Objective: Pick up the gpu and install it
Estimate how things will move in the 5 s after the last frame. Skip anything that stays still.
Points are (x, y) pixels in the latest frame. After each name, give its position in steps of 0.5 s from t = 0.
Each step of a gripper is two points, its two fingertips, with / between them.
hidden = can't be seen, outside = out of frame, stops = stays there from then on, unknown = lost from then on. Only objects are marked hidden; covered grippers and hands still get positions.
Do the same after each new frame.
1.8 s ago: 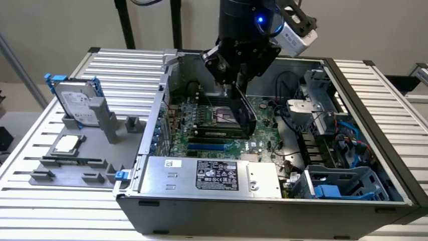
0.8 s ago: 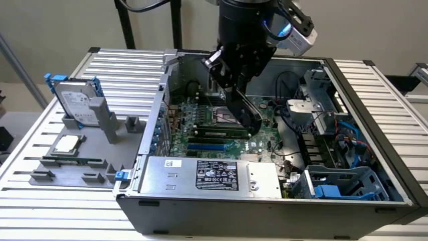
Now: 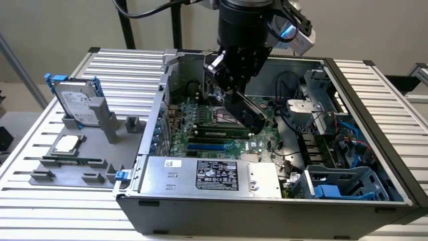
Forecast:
black graphics card: (235, 104) (234, 104) (233, 104) (232, 104) (231, 105) (229, 105) (229, 106) (228, 107) (227, 108) (225, 112) (221, 115)
gripper: (235, 98)/(235, 98) (234, 99)/(234, 99) (234, 100)/(234, 100) (234, 101)/(234, 101) (233, 102)/(233, 102) (233, 103)/(233, 103) (232, 104)/(232, 104) (231, 106)/(231, 106) (231, 107)/(231, 107) (230, 111)/(230, 111) (225, 114)/(225, 114)

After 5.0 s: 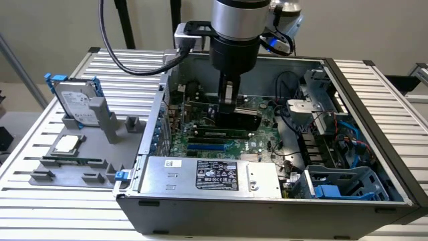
black graphics card: (221, 115) (216, 119) (211, 122) (210, 124) (208, 126) (207, 129) (205, 131) (204, 133) stops
gripper: (225, 114)/(225, 114) (219, 117)/(219, 117) (214, 120)/(214, 120) (213, 124)/(213, 124) (212, 127)/(212, 127) (210, 129)/(210, 129) (209, 132)/(209, 132) (208, 135)/(208, 135) stops

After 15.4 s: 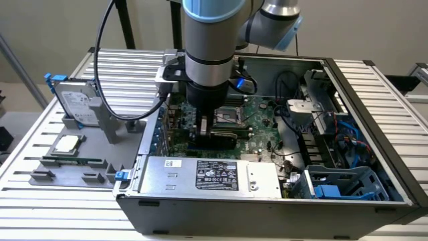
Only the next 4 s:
gripper: (204, 138)/(204, 138) (203, 138)/(203, 138) (203, 138)/(203, 138) (203, 138)/(203, 138) (204, 120)/(201, 151) (204, 115)/(201, 146) (204, 108)/(201, 139) (203, 121)/(203, 121) (203, 120)/(203, 120)

